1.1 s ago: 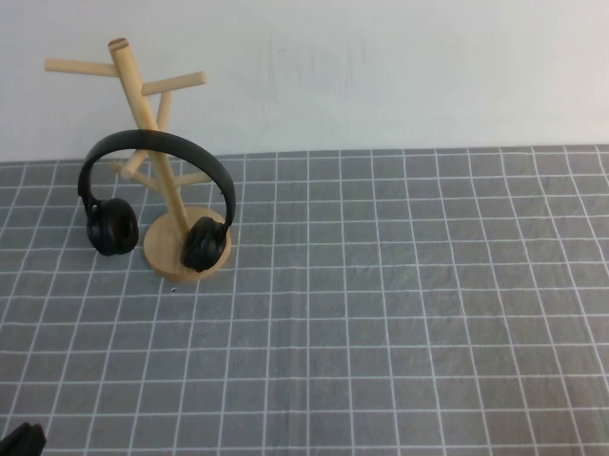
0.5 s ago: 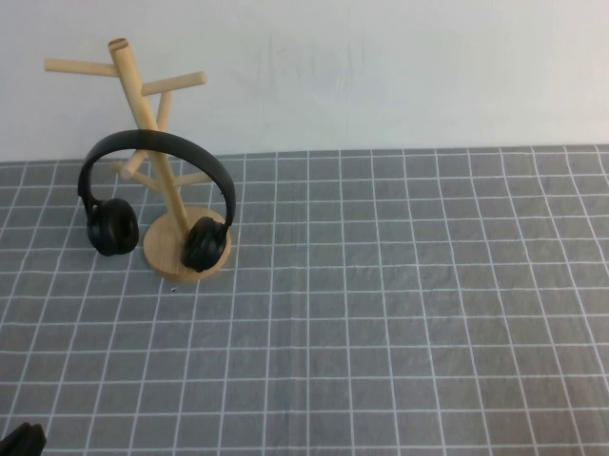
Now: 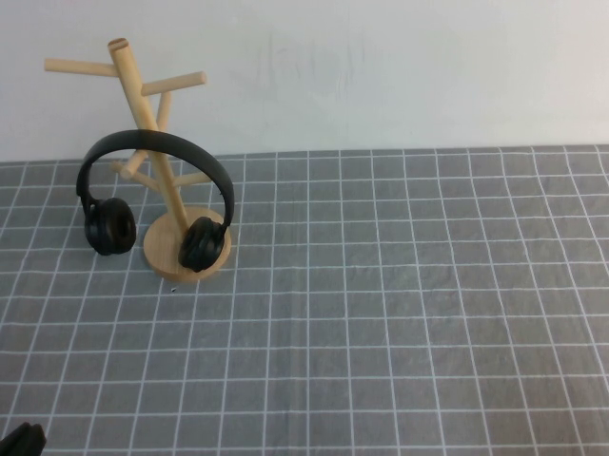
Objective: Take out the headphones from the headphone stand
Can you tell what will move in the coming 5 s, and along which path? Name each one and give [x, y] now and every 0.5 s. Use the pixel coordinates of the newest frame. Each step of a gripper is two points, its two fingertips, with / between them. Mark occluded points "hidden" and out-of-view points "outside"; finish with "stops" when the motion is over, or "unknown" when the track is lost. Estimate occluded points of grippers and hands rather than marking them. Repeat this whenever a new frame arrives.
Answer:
black robot gripper: [27, 425]/[40, 427] outside outside outside outside outside outside outside [61, 169]/[89, 187] [85, 155]/[111, 174] [97, 145]/[114, 160]

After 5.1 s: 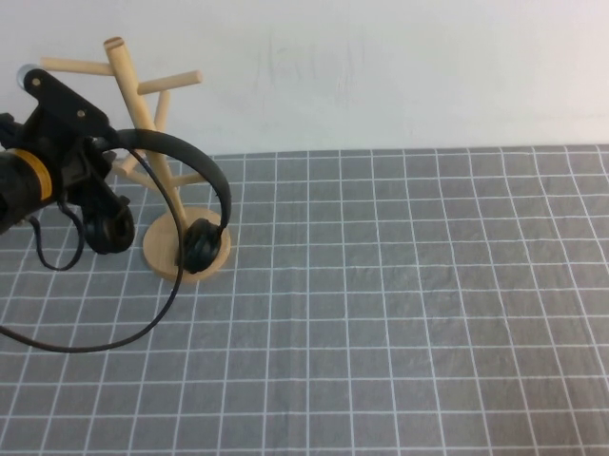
black headphones: [154, 201] [151, 193] [155, 240] [189, 349] [217, 372] [227, 371] stops
black robot gripper: [99, 143]/[114, 157] [88, 124]/[100, 138] [70, 169]/[81, 182] [93, 281]/[106, 290] [141, 309]/[155, 319] [154, 312]/[172, 329] [130, 291]/[152, 312] [55, 235]/[75, 243] [31, 359]/[49, 365] outside outside

